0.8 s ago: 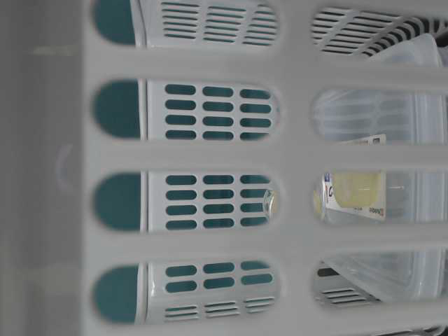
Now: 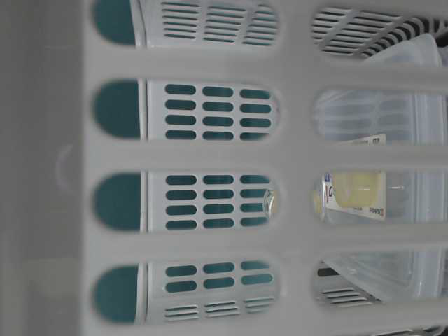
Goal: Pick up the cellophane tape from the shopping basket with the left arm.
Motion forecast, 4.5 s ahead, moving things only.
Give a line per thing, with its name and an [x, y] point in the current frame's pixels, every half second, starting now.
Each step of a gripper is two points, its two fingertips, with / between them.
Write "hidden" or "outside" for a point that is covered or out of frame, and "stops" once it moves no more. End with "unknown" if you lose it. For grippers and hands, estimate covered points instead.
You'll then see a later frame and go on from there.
yellow cellophane tape dispenser: [356, 183] [356, 183] [356, 183] [356, 183] [356, 182] [357, 181] [231, 168] [112, 169] [90, 176] [90, 176]
black two-finger gripper: outside outside [251, 190]/[248, 188] [315, 182]/[310, 178] [372, 179]/[363, 171] [383, 181]/[373, 172] [249, 176]/[241, 166] [123, 172]/[115, 162] [98, 172]/[91, 162] [98, 172]/[91, 162]

